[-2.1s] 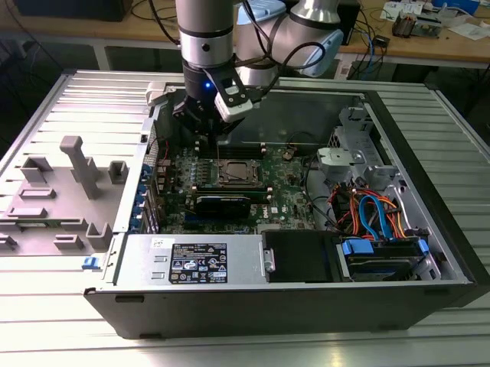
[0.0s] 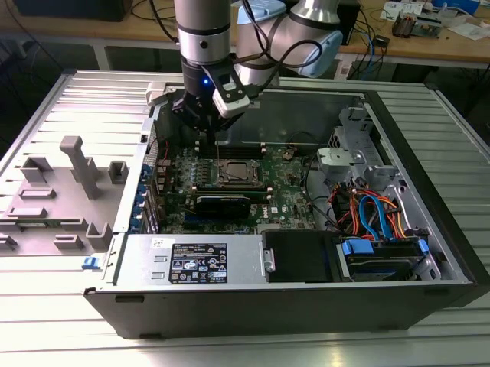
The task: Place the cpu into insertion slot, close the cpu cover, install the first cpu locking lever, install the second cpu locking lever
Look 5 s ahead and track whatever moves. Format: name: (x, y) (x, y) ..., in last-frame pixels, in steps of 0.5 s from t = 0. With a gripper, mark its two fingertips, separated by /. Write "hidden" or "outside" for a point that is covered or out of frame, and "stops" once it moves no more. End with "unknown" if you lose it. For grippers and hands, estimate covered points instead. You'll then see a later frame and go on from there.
metal cpu locking lever: (217, 148) (217, 148) (217, 148) (218, 148) (220, 148) (231, 151) stops
gripper: (210, 144)/(210, 144) (210, 142)/(210, 142) (210, 141)/(210, 141) (211, 139)/(211, 139) (216, 140)/(216, 140) (219, 140)/(219, 140) (220, 141)/(219, 141) stops

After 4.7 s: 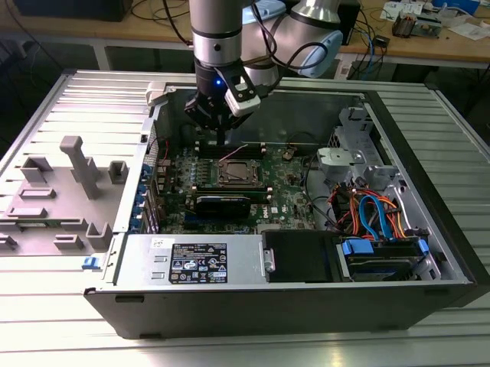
gripper: (220, 142)/(220, 142) (224, 143)/(223, 144) (229, 146)/(229, 146) (230, 150)/(230, 150) (232, 151)/(232, 151) stops

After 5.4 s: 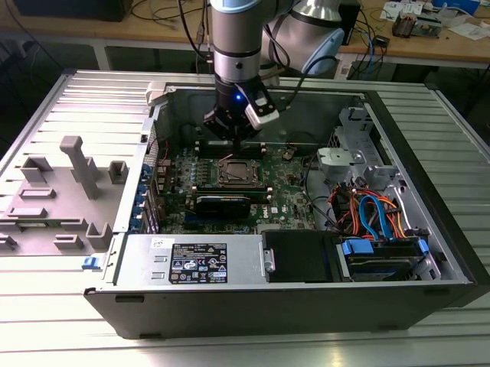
gripper: (235, 151)/(235, 151) (237, 152)/(236, 152) (239, 153)/(239, 153) (241, 154)/(241, 154) (243, 156)/(243, 156) stops

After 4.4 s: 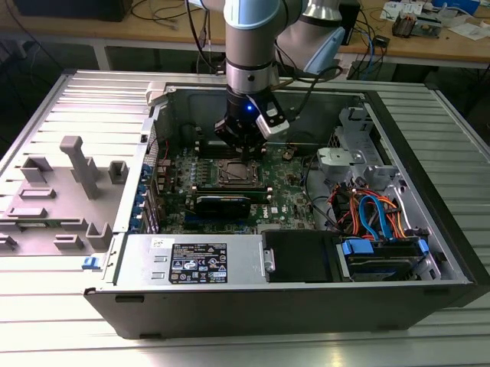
gripper: (244, 158)/(244, 158) (244, 158)/(244, 158) (244, 158)/(244, 158) (242, 158)/(242, 158) (237, 158)/(237, 158) (234, 158)/(234, 158) (234, 158)/(234, 158) (236, 158)/(235, 158) (237, 158)/(237, 158) stops

